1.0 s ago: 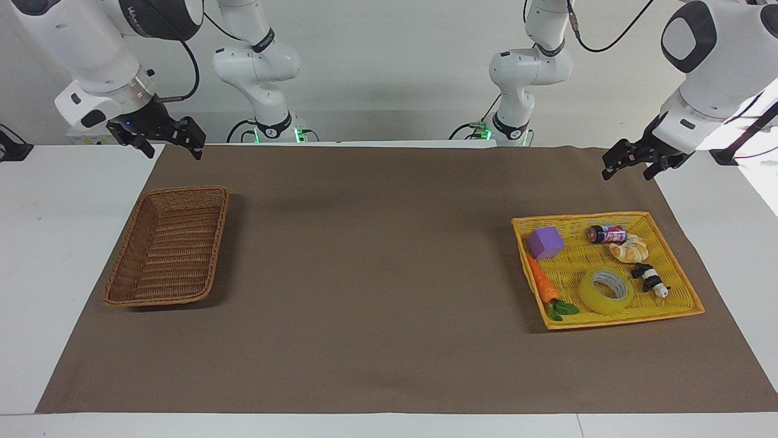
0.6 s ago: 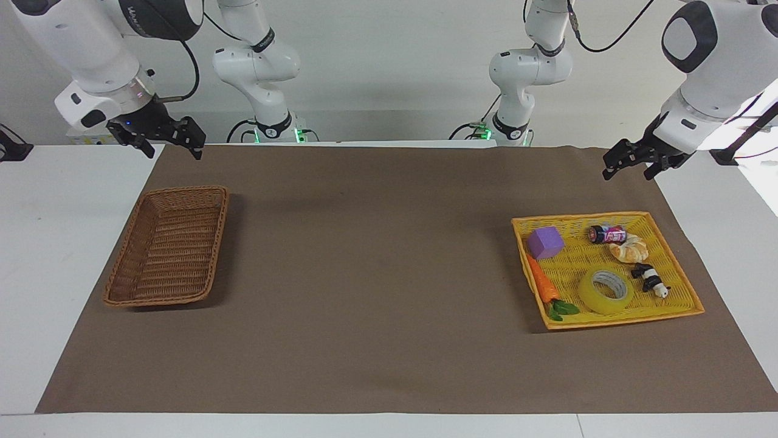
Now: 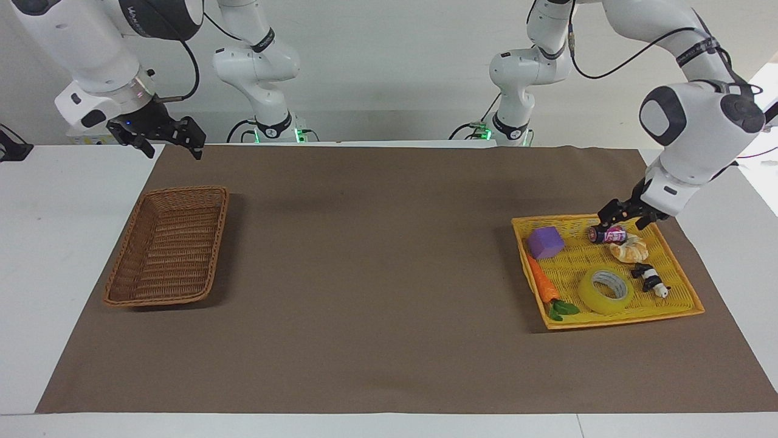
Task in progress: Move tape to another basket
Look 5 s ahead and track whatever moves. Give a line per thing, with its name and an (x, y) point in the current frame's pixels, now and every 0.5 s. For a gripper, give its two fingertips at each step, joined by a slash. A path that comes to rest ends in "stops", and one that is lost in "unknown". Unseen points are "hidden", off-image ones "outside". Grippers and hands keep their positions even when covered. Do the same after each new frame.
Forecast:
yellow tape roll: (605, 291) (605, 291) (605, 291) (605, 291) (604, 288) (549, 263) (471, 242) (427, 236) (426, 236) (420, 232) (415, 229)
robot's left gripper: (605, 222)/(640, 219) (609, 271)/(636, 267) (613, 290)/(638, 286) (609, 293)/(626, 290) (611, 290)/(618, 289) (586, 269)/(593, 267) (465, 242)/(472, 240) (434, 239)/(441, 236) (434, 238)/(441, 236) (428, 235)/(435, 233) (423, 233)/(430, 230)
robot's right gripper: (154, 154)/(198, 156) (154, 154)/(198, 156) (154, 154)/(198, 156) (154, 154)/(198, 156) (154, 154)/(198, 156) (154, 154)/(198, 156) (155, 154)/(199, 155) (218, 171)/(255, 159) (298, 213)/(321, 198) (368, 229)/(385, 219) (382, 234)/(398, 225)

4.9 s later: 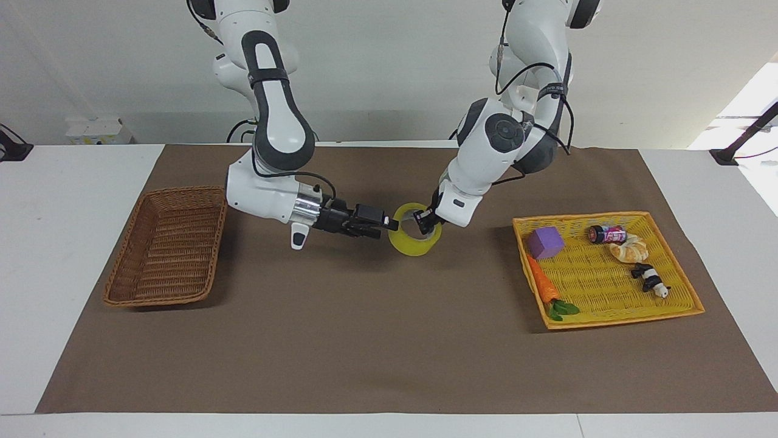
yellow tape roll: (415, 229) (415, 229) (415, 229) (409, 232) (359, 242) (224, 239) (181, 227) (182, 231) (179, 235) (175, 241) (174, 245)
robot's left gripper: (423, 233)/(430, 230) (423, 233)/(430, 230) (423, 232)/(430, 230) (422, 231)/(435, 228) (506, 236)/(534, 223) (652, 241)/(670, 226) (649, 238)/(671, 223) (621, 193)/(658, 182) (609, 182)/(649, 173) (614, 181)/(655, 173) (619, 178)/(655, 171)
robot's right gripper: (380, 235)/(397, 227) (387, 230)/(404, 221) (396, 228)/(407, 222) (395, 229)/(406, 223) (355, 240)/(366, 234) (200, 231)/(208, 223) (169, 223)/(178, 214) (167, 227)/(176, 218) (166, 231)/(178, 219) (144, 240)/(168, 223) (119, 214)/(158, 201)

